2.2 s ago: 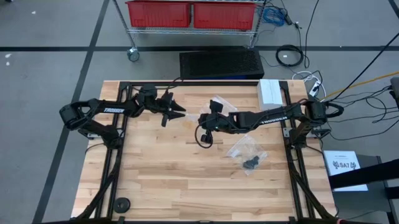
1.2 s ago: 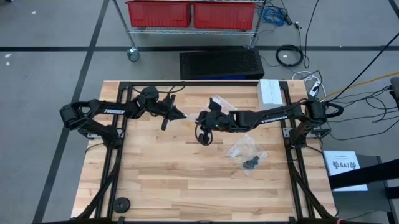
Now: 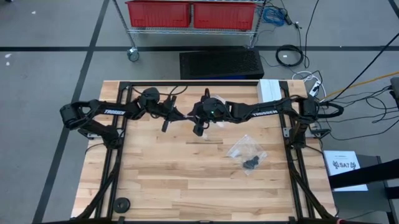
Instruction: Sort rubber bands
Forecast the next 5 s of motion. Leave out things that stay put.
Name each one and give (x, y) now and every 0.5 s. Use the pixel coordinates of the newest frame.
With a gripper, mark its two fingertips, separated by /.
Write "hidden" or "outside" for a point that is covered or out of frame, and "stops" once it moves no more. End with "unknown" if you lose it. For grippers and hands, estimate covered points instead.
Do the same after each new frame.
clear bag of tan rubber bands: (195, 126) (195, 126) (194, 126) (193, 127) (189, 128) (184, 128) (180, 129) (179, 129) (172, 129) (171, 132) (172, 137)
clear bag of red rubber bands: (217, 113) (217, 113) (217, 113) (217, 113) (217, 113) (217, 113) (217, 113) (216, 113) (213, 126) (208, 132) (207, 133)
robot's left gripper: (187, 119)/(187, 119) (187, 117)/(187, 117) (187, 115)/(187, 115) (186, 115)/(186, 115) (178, 116)/(178, 116) (171, 119)/(171, 121) (175, 121)/(175, 124) (174, 129)/(174, 129) (166, 129)/(166, 129) (168, 133)/(168, 133) (169, 142)/(169, 142)
robot's right gripper: (187, 117)/(188, 114) (191, 118)/(191, 117) (205, 125)/(205, 125) (213, 129)/(213, 129) (218, 132)/(220, 127) (216, 131)/(218, 126) (221, 118)/(222, 115) (215, 109)/(216, 109) (208, 127)/(208, 127) (205, 133)/(205, 133) (238, 149)/(238, 149)

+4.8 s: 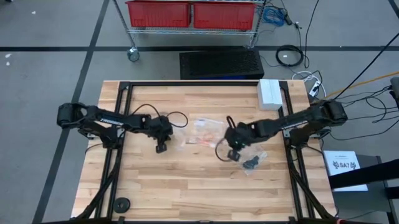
clear bag of black rubber bands: (247, 154) (247, 154) (248, 147) (249, 139) (251, 134) (251, 134) (250, 135) (248, 137) (246, 139) stops
robot's left gripper: (169, 139)/(169, 139) (169, 143)/(169, 143) (170, 141)/(170, 141) (172, 138)/(172, 138) (173, 134)/(173, 134) (176, 133)/(176, 133) (177, 132)/(177, 132) (177, 132)/(177, 132) (178, 131)/(178, 131) (176, 123)/(176, 123) (157, 109)/(157, 110)
robot's right gripper: (226, 144)/(226, 144) (239, 151)/(239, 151) (239, 142)/(239, 142) (246, 131)/(246, 131) (219, 126)/(219, 126) (212, 136)/(212, 136) (209, 133)/(209, 133) (246, 134)/(246, 134) (246, 142)/(246, 142) (239, 131)/(239, 131) (240, 117)/(240, 117)

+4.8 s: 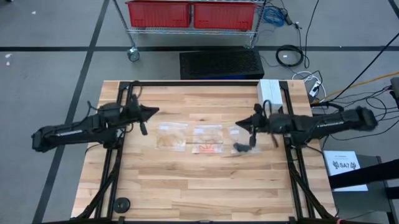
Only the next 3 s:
robot's left gripper: (162, 111)/(162, 112) (148, 108)/(148, 108) (155, 113)/(155, 114) (152, 113)/(152, 114) (157, 120)/(157, 120) stops
robot's right gripper: (235, 124)/(235, 124) (252, 114)/(252, 114) (251, 113)/(251, 113) (250, 116)/(250, 116) stops

